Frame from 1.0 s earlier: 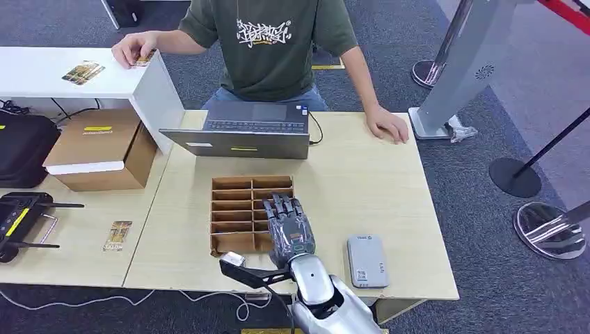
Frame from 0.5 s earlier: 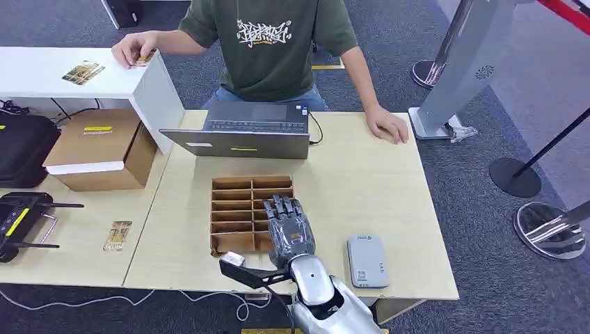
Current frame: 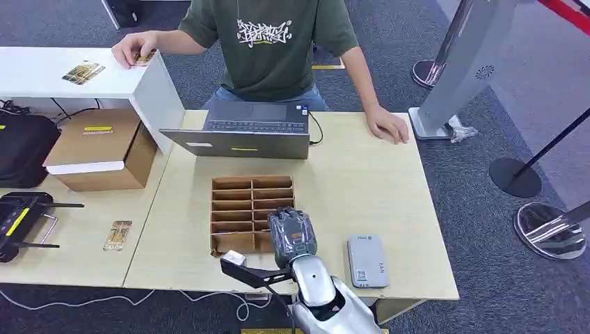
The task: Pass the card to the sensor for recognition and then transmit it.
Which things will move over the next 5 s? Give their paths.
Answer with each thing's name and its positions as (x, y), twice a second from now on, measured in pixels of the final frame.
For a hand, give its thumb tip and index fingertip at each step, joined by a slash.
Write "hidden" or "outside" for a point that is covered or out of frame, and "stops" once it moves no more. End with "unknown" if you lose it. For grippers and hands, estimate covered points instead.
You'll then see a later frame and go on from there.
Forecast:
gold printed card: hidden (283, 230) (299, 212) (320, 198) (380, 194) (436, 207) (480, 217) (476, 210) (452, 192) (421, 166) (404, 141)
five-fingered robot hand: (276, 231)/(272, 217) (280, 233)/(279, 220) (295, 215)/(297, 203) (319, 197)/(324, 188) (395, 192)/(403, 186) (452, 211)/(462, 207) (498, 225)/(510, 222) (492, 216)/(504, 212) (461, 195)/(471, 188) (423, 166)/(435, 163) (404, 142)/(413, 134)
human hand on the left: (143, 57)/(133, 64) (143, 57)/(133, 64) (142, 57)/(132, 64) (142, 57)/(132, 64) (141, 59)/(131, 63) (172, 55)/(168, 66) (208, 56)/(208, 70) (253, 70)/(253, 81) (277, 81)/(275, 93) (307, 75)/(308, 88) (328, 78)/(331, 90)

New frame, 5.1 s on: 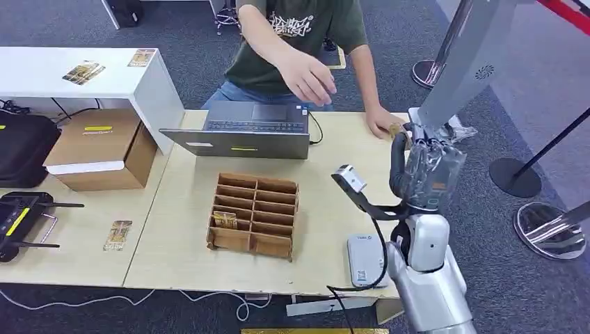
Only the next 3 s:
gold printed card: (401, 136) (369, 94) (332, 57) (276, 39) (221, 20) (170, 26) (136, 58)
five-fingered robot hand: (401, 137)/(408, 127) (373, 108)/(379, 97) (348, 86)/(352, 69) (332, 89)/(334, 51) (316, 91)/(317, 34) (308, 96)/(311, 28) (312, 102)/(320, 37)
human hand on the left: (332, 79)/(335, 91) (334, 72)/(338, 78) (325, 62)/(331, 64) (274, 42)/(281, 46) (222, 21)/(231, 28) (171, 21)/(175, 25) (133, 46)/(124, 41)

